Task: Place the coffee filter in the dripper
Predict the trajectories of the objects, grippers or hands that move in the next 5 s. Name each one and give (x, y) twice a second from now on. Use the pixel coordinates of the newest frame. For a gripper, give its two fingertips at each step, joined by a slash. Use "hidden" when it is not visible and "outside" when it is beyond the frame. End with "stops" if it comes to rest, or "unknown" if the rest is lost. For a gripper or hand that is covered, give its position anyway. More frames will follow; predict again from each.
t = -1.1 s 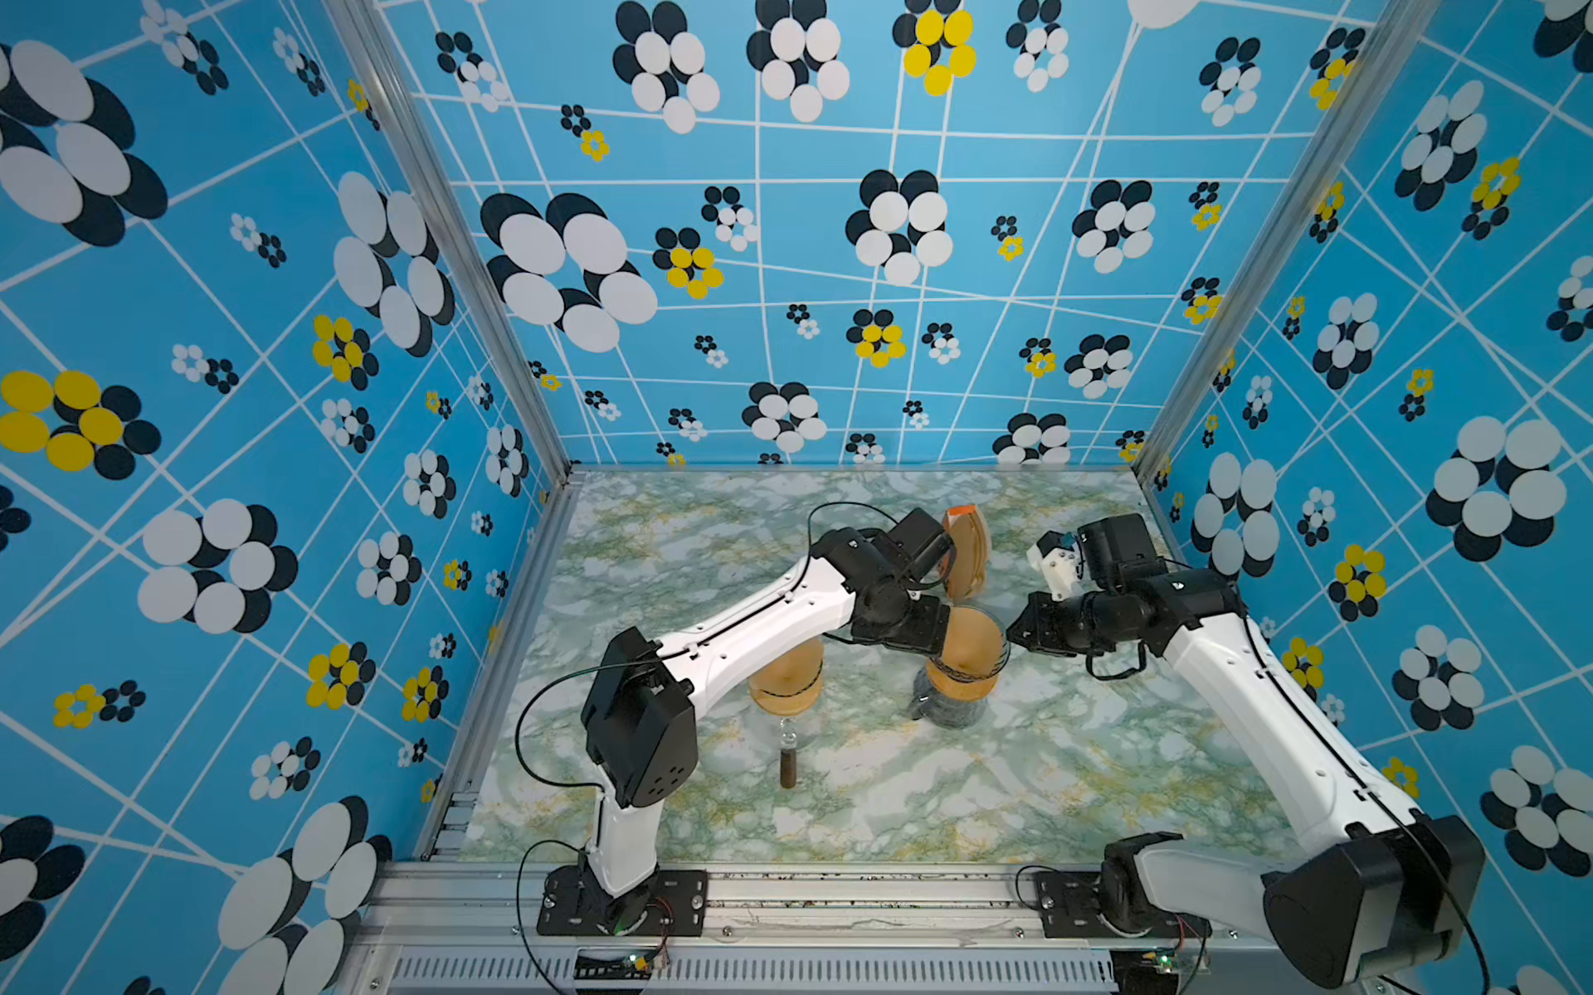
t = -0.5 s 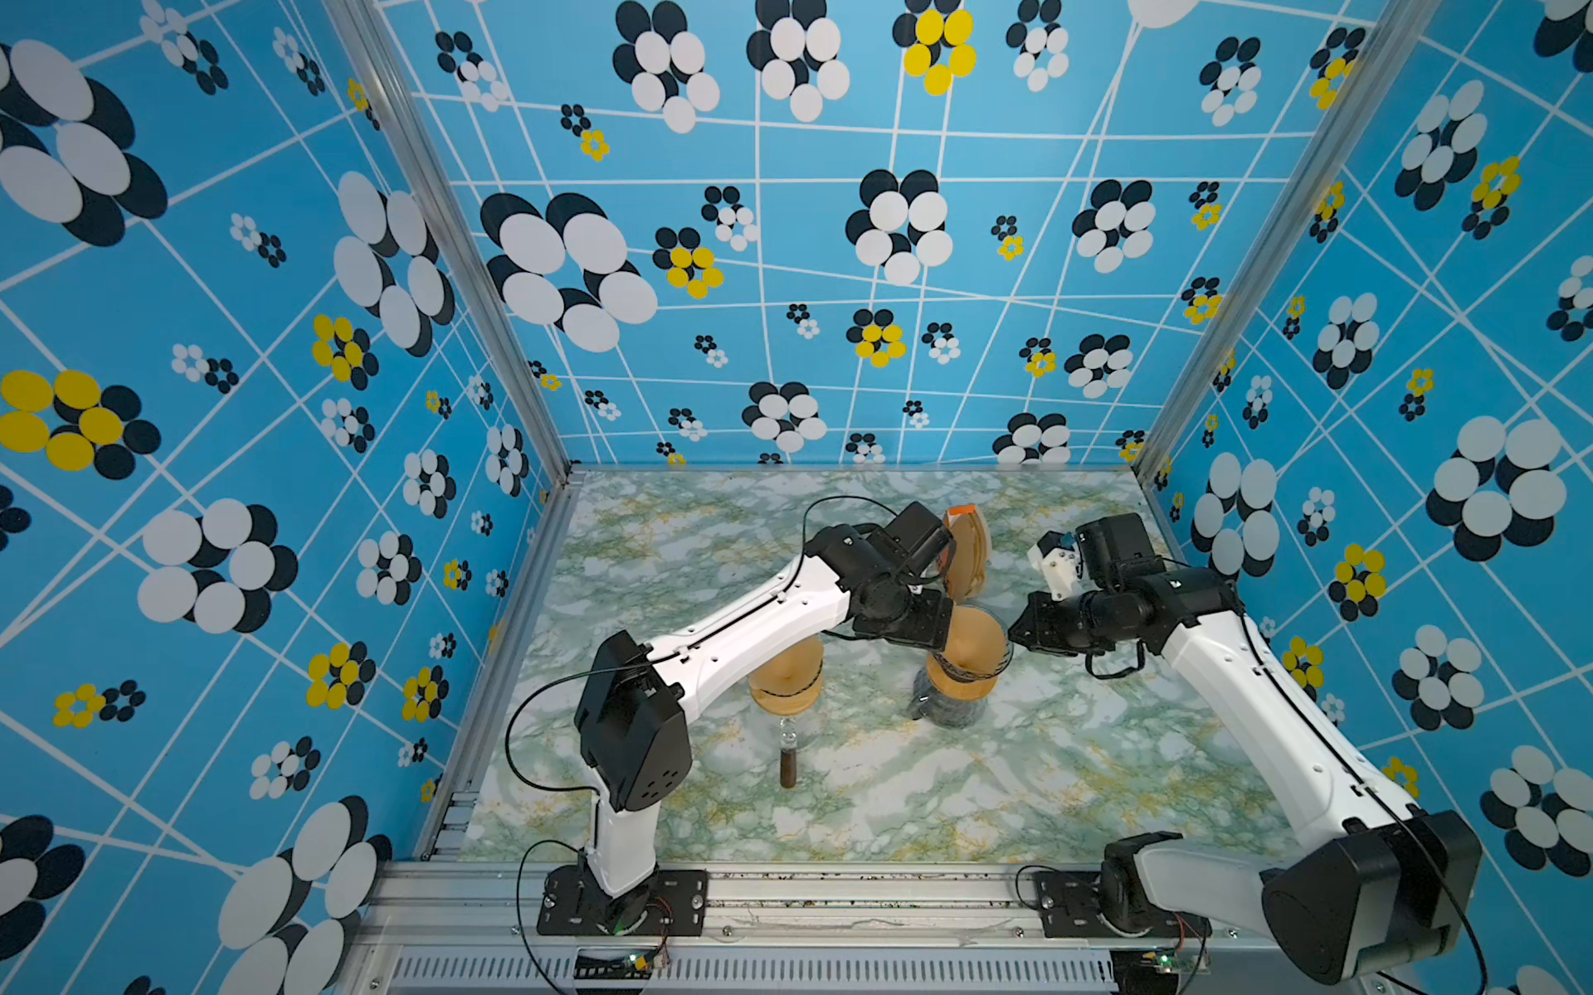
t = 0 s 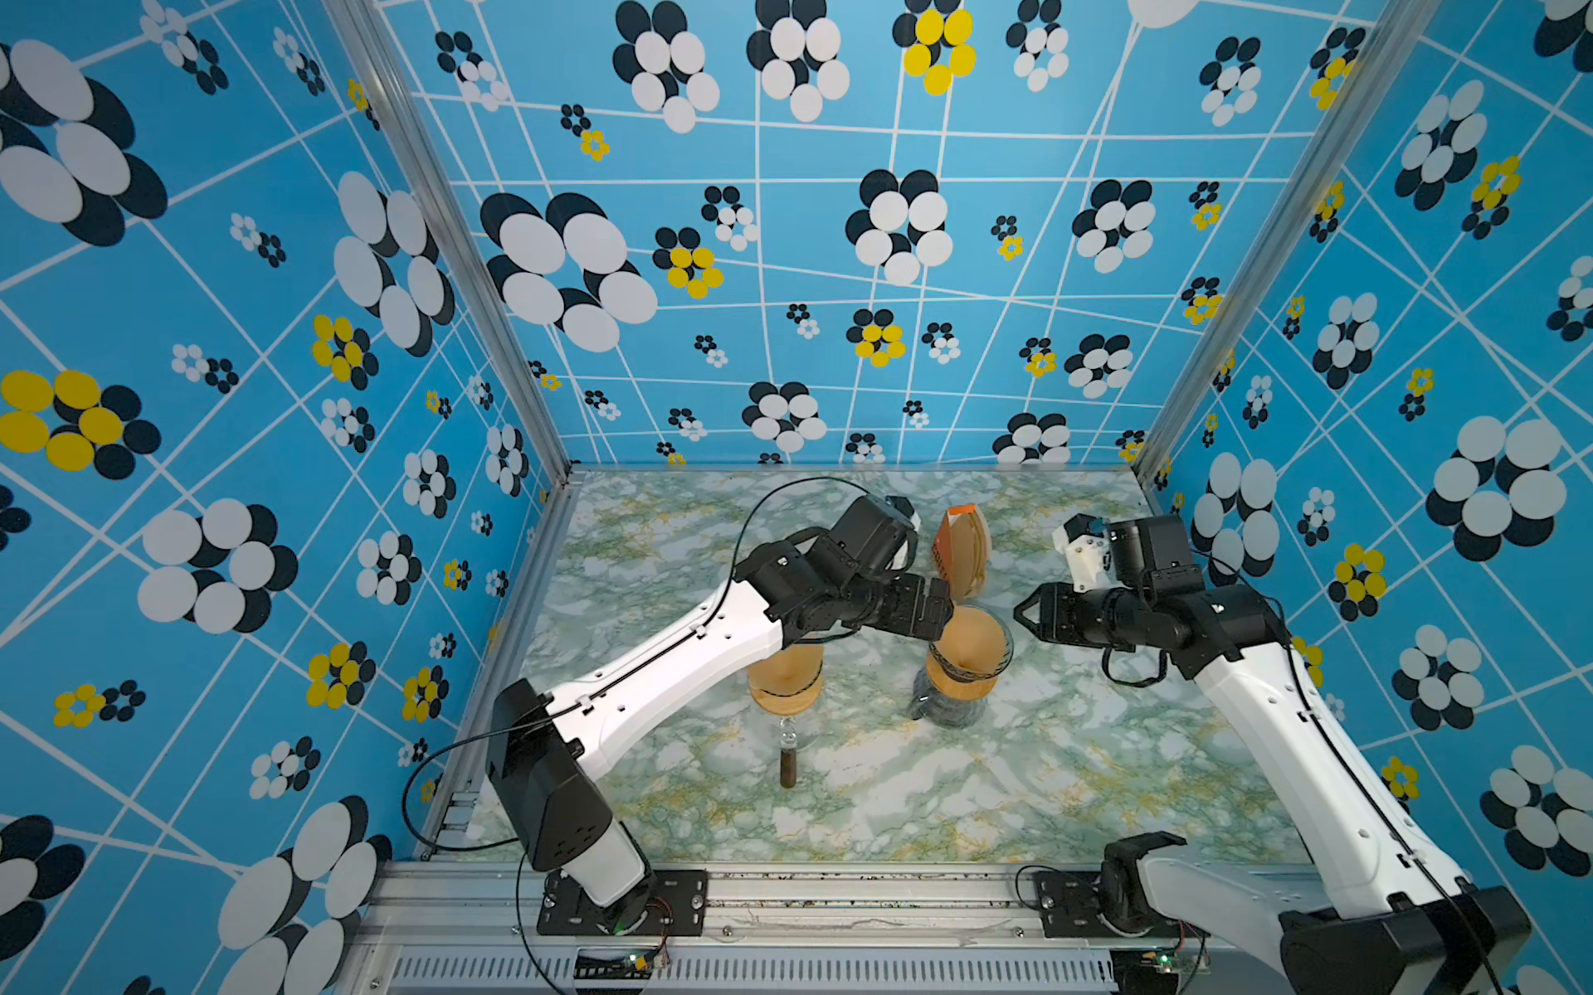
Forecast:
robot's left gripper: (883, 597)/(950, 611) (741, 556)/(807, 557) (630, 596)/(697, 587) (619, 602)/(687, 594) (621, 610)/(687, 607) (628, 608)/(691, 607) (632, 599)/(694, 598) (631, 603)/(691, 602) (643, 601)/(702, 603) stops
robot's right gripper: (1016, 613)/(1040, 616) (1022, 579)/(1085, 588) (1041, 569)/(1108, 581) (1049, 570)/(1119, 582) (1047, 584)/(1116, 592) (1036, 586)/(1104, 591) (1047, 585)/(1115, 591) (1049, 595)/(1112, 601) (1033, 594)/(1091, 598) stops

